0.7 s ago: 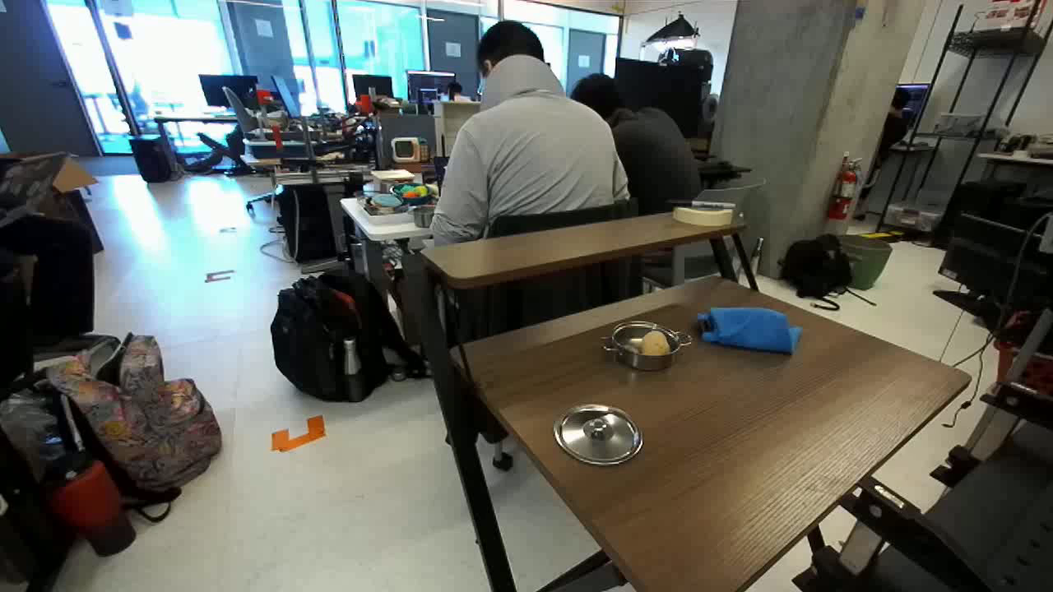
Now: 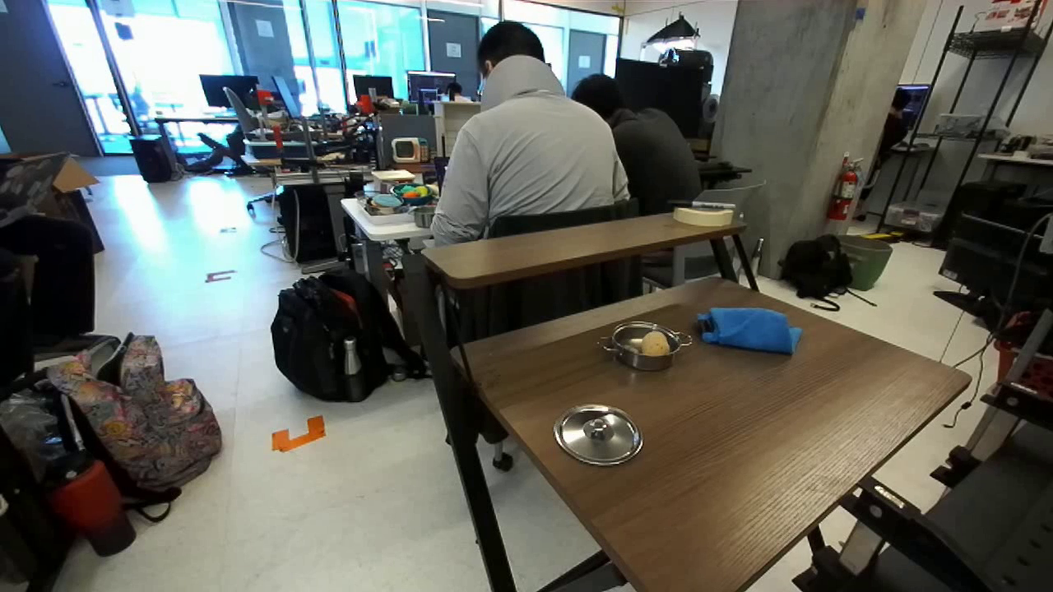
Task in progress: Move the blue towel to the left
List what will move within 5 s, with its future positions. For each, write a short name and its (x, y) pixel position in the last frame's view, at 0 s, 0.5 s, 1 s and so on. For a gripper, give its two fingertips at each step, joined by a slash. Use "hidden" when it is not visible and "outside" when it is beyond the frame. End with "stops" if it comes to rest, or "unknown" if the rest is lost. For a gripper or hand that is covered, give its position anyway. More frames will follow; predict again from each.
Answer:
gripper: outside outside (927, 66)/(832, 62) (858, 134)/(780, 133) (823, 215)/(756, 214) (817, 268)/(753, 270) (817, 266)/(752, 269) (812, 299)/(750, 304) (798, 322)/(740, 327) (792, 341)/(737, 346) (801, 351)/(745, 355)

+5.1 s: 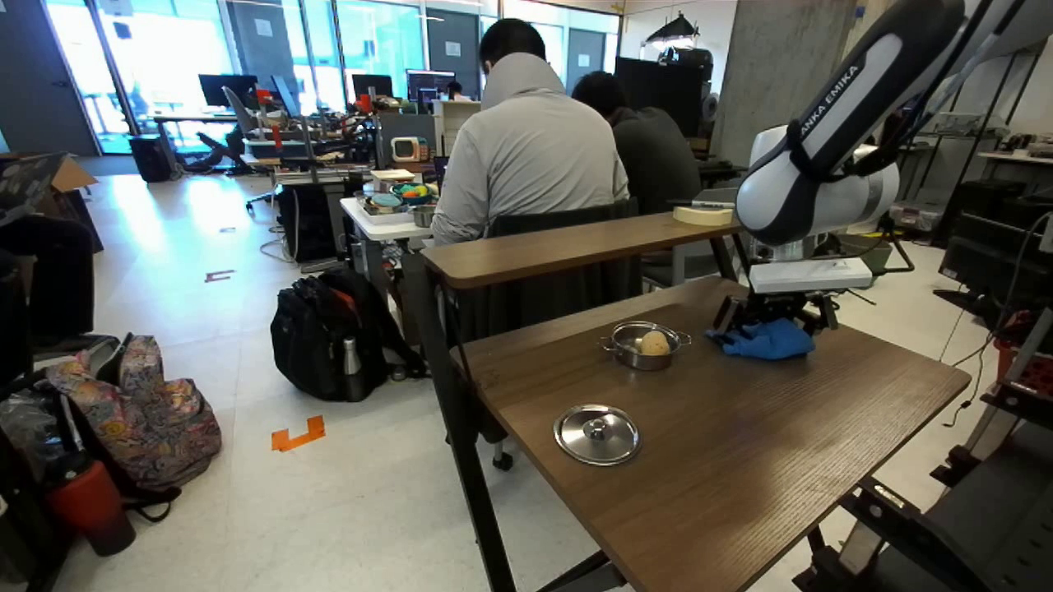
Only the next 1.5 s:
blue towel: (765, 337) (770, 364) (775, 389) (778, 405)
gripper: (803, 355)/(746, 358) (810, 375)/(750, 379) (814, 403)/(750, 413) (821, 411)/(753, 423)

